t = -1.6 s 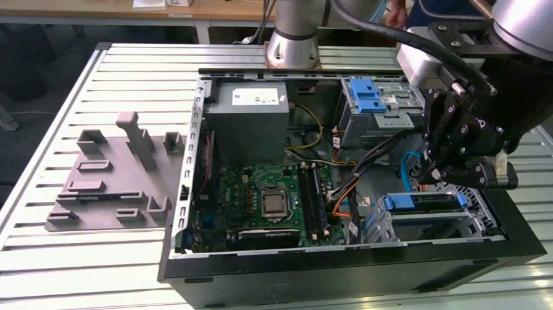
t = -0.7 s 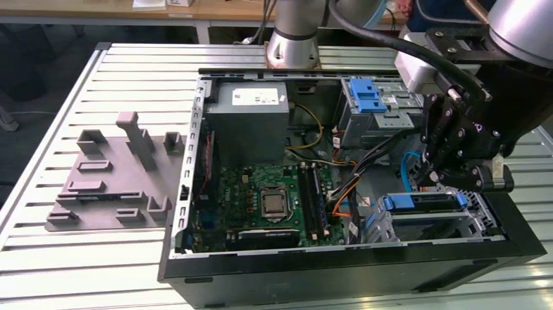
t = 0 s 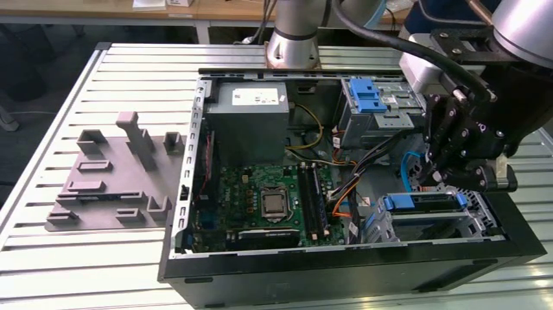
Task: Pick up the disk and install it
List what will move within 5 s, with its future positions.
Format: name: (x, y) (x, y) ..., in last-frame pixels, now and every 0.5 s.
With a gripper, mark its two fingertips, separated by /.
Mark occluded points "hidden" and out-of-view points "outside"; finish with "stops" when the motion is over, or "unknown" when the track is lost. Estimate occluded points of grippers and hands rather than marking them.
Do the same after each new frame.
black power connector with red and orange wires: (423, 183) (430, 178) (436, 174) (440, 171) (442, 170) (444, 167) stops
gripper: (429, 180)/(429, 180) (436, 177)/(436, 177) (442, 174)/(443, 175) (448, 173)/(449, 173) (449, 172)/(449, 172) (452, 168)/(452, 168) (455, 164)/(455, 164) (457, 160)/(459, 163) (456, 158)/(459, 165) (455, 157)/(458, 166) (453, 154)/(456, 163)

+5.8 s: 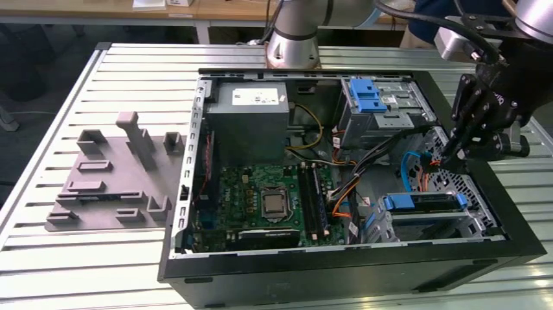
black power connector with red and orange wires: (445, 163) (444, 163) (442, 164) (441, 164) (441, 165) (441, 166) (441, 168) (441, 169) (440, 170) stops
gripper: (451, 154)/(454, 163) (449, 155)/(452, 163) (448, 157)/(451, 165) (447, 158)/(450, 166) (448, 161)/(449, 164) (448, 162)/(450, 166) (450, 165)/(451, 169) (449, 166)/(451, 170) (447, 168)/(449, 171) (449, 171)/(450, 175) (448, 173)/(450, 177)

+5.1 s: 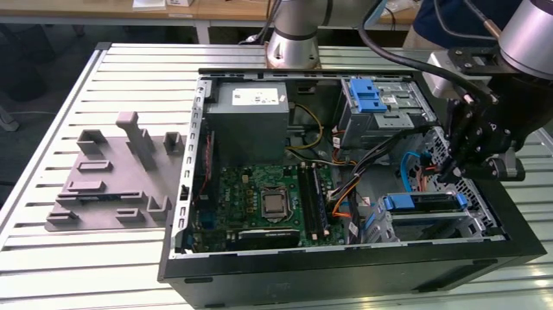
black power connector with red and orange wires: (440, 174) (439, 176) (439, 177) (439, 179) (438, 180) (438, 182) (438, 184) stops
gripper: (448, 173)/(450, 177) (448, 176)/(450, 180) (447, 179)/(449, 183) (446, 180)/(448, 184) (445, 182)/(447, 187) (445, 184)/(447, 189) (446, 187)/(448, 191) stops

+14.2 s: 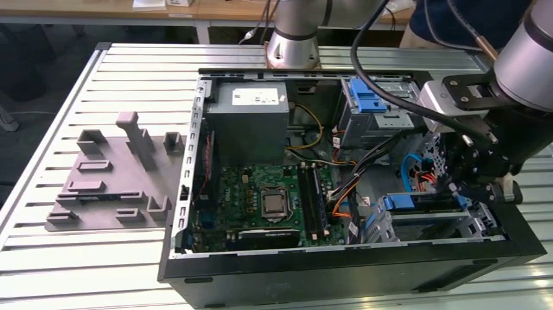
gripper: (445, 188)/(446, 189) (447, 186)/(448, 186) (451, 182)/(451, 182) (450, 179)/(451, 180) (447, 177)/(448, 177) (447, 172)/(447, 173) (442, 169)/(442, 170) (439, 165)/(440, 165) (437, 162)/(438, 162) (434, 156)/(436, 161) (428, 153)/(432, 163)

